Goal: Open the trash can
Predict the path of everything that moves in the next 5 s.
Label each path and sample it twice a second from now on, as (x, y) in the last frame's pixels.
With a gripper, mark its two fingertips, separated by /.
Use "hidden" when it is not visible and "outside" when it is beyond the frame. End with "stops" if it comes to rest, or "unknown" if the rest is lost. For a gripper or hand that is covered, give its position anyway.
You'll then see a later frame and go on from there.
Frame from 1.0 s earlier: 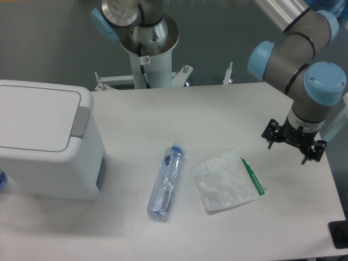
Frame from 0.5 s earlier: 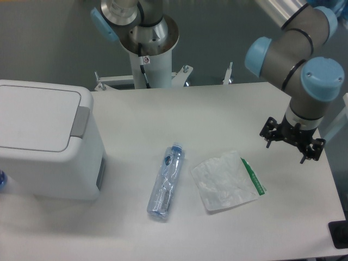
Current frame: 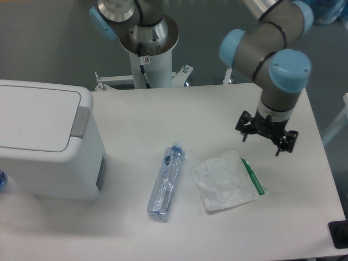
white trash can lid: (36, 118) (36, 118) (36, 118) (36, 118) (36, 118) (36, 118) (36, 118) (24, 106) (1, 82) hidden hidden
gripper: (274, 150)/(244, 137) (254, 149)/(221, 139) (199, 146)/(165, 135) (154, 131)/(115, 119) (127, 133)/(87, 121) (122, 133)/(83, 122) (119, 136)/(80, 125) (120, 135)/(82, 124) (124, 137)/(86, 127) (129, 136)/(89, 126) (184, 145)/(142, 138)

